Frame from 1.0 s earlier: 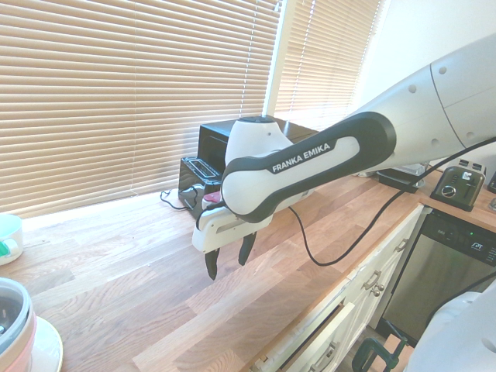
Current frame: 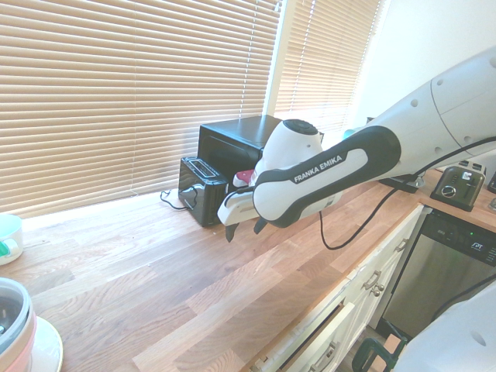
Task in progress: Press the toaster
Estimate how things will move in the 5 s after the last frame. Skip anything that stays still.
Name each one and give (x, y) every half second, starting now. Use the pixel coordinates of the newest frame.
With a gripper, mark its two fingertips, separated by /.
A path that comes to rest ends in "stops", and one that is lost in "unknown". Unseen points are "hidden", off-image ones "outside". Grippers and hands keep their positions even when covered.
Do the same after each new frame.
robot gripper: (229, 242)/(257, 233) (235, 212)/(262, 204) (217, 178)/(246, 171) (212, 184)/(239, 176) (208, 188)/(233, 181) (214, 187)/(231, 181) (219, 185)/(229, 182) (220, 183)/(226, 182) (219, 181)/(222, 181) (214, 188)/(217, 187) (213, 196)/(216, 195)

